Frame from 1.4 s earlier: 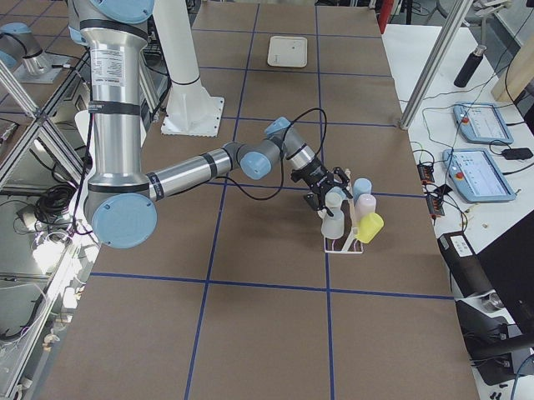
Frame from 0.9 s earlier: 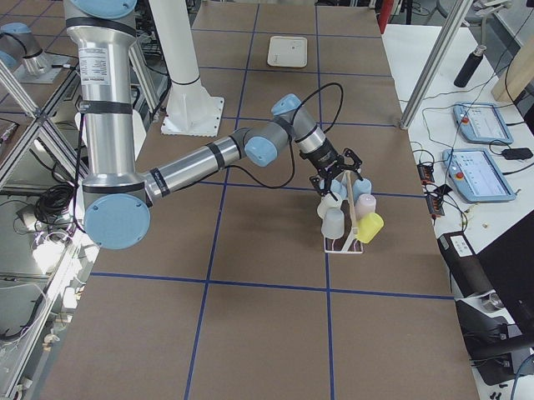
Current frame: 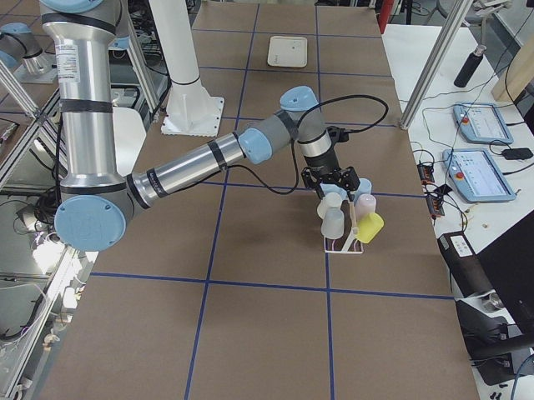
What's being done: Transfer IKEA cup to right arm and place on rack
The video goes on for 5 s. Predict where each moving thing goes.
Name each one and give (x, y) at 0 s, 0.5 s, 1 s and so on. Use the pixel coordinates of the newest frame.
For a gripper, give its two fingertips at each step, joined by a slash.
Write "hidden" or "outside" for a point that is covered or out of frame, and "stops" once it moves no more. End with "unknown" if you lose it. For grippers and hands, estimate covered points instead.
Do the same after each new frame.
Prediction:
robot's left gripper: outside outside outside/(314, 0) outside/(314, 2) outside outside stops
robot's right gripper: (323, 198)/(351, 200) (311, 217)/(329, 232) (283, 239)/(289, 265) (263, 256)/(262, 284) (259, 264)/(255, 293) (261, 262)/(258, 291) stops

